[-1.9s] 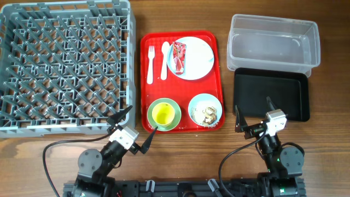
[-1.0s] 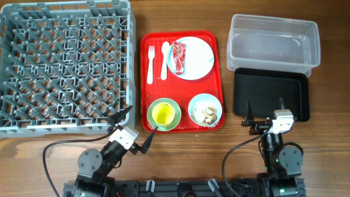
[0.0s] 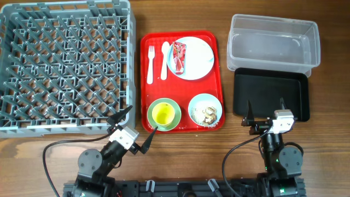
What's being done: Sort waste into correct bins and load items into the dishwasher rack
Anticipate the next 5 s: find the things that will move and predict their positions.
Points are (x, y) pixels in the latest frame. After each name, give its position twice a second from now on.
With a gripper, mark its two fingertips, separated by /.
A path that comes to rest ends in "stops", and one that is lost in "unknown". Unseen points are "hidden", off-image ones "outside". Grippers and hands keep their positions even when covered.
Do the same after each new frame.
red wrapper: (179, 57) (179, 57) (179, 57) (179, 57) (179, 57) (179, 57) (179, 57) (179, 57) (179, 57) (194, 55) (219, 51)
robot's left gripper: (132, 106)/(156, 126) (132, 106)/(156, 126) (132, 106)/(156, 126) (132, 106)/(156, 126) (132, 106)/(156, 126) (132, 106)/(156, 126) (130, 105)/(155, 124) (124, 90)/(150, 105) (119, 76)/(149, 87) stops
robot's right gripper: (249, 100)/(280, 98) (249, 100)/(280, 98) (249, 100)/(280, 98) (249, 100)/(280, 98) (249, 100)/(280, 98) (249, 100)/(280, 98) (242, 102)/(272, 97) (233, 105)/(261, 88) (200, 57)/(227, 50) (177, 58)/(192, 55) (197, 44)/(197, 44)

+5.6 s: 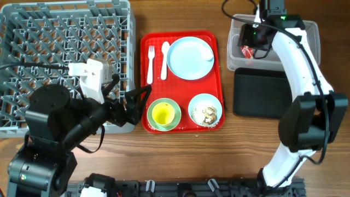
crumpled white napkin: (206, 52) hidden hidden (248, 48) (242, 45) (242, 45) (242, 45) hidden (242, 45) stops
yellow cup: (164, 113) (164, 113) (164, 113) (164, 113) (164, 113) (164, 113) (166, 109) (184, 80) (176, 88) (170, 88) (164, 88)
robot's left gripper: (119, 77)/(149, 87) (119, 77)/(149, 87) (119, 77)/(149, 87) (119, 77)/(149, 87) (119, 77)/(149, 87) (119, 77)/(149, 87) (117, 76)/(148, 86) (119, 82)/(148, 91) (151, 80)/(149, 85) (161, 90)/(158, 95) (161, 90)/(158, 94)
robot's right gripper: (238, 39)/(254, 41) (199, 47)/(214, 44) (207, 49)/(208, 49) (243, 37)/(258, 40) (208, 92)/(226, 91) (182, 98)/(195, 96) (171, 112)/(178, 111) (200, 74)/(200, 74) (186, 78)/(186, 78) (169, 84)/(169, 84) (168, 79)/(168, 79)

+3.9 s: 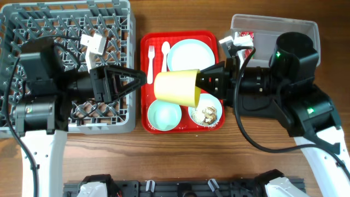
yellow cup: (177, 88) (171, 88) (165, 88) (161, 83) (124, 103) (114, 111) (116, 111) stops
robot's left gripper: (145, 76)/(145, 81) (161, 89)/(158, 95) (161, 90)/(157, 95) (159, 86)/(159, 89) (93, 108)/(109, 101) (100, 117)/(125, 105) (91, 85)/(122, 79) (78, 104)/(114, 106) stops
robot's right gripper: (189, 79)/(189, 79) (169, 84)/(169, 84) (168, 79)/(168, 79) (184, 72)/(188, 60) (204, 90)/(219, 88) (204, 90)/(220, 87) (190, 99)/(205, 97) (176, 102)/(190, 99) (175, 103)/(191, 100) (175, 103)/(193, 100) (175, 99)/(202, 92)

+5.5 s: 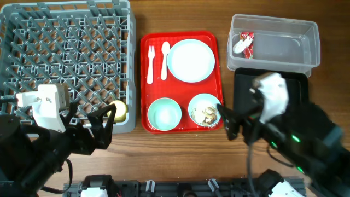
white plastic fork: (150, 65) (150, 65) (150, 65) (150, 65) (151, 64) (151, 64) (151, 63) (153, 64) (138, 64) (127, 65) (126, 67)
robot's left gripper: (78, 104)/(114, 106) (78, 104)/(114, 106) (78, 104)/(114, 106) (81, 104)/(116, 106) (136, 65)/(161, 63) (149, 64)/(159, 63) (150, 61)/(150, 61) (150, 65)/(154, 64) (151, 63)/(151, 63) (113, 60)/(130, 61) (152, 57)/(158, 57)
robot's right gripper: (219, 105)/(252, 88) (226, 107)/(255, 92) (221, 114)/(248, 99) stops

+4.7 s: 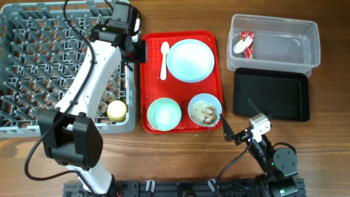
white plastic spoon: (165, 60) (165, 60) (165, 61) (165, 61) hidden (120, 66) (120, 66) (120, 66) (120, 66) (120, 66) hidden
green bowl: (164, 114) (164, 114) (164, 114) (164, 114) (164, 114) (164, 114) (164, 114) (165, 114) (165, 114) (162, 110) (136, 90)
robot's left gripper: (130, 55)/(144, 55) (156, 62)/(162, 61) (163, 63)/(169, 62) (164, 63)/(164, 63) (117, 58)/(121, 58) (151, 60)/(166, 61) (152, 91)/(166, 91) (147, 118)/(158, 118) (144, 112)/(151, 111) (149, 117)/(149, 117) (98, 61)/(98, 61)

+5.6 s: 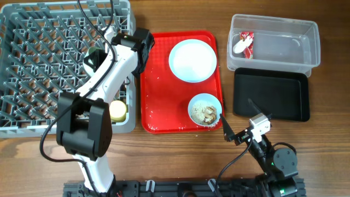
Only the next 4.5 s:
green bowl: (98, 62) (94, 62) (95, 61) (101, 61) (110, 62) (116, 60) stops
robot's left gripper: (85, 61)/(87, 61) (82, 57)/(82, 57) (87, 58)/(87, 58) (96, 55)/(96, 55) (113, 61)/(126, 69) (156, 75)/(171, 78) (187, 106)/(198, 106) (179, 104)/(191, 103) (162, 65)/(170, 63) (166, 64)/(172, 63)

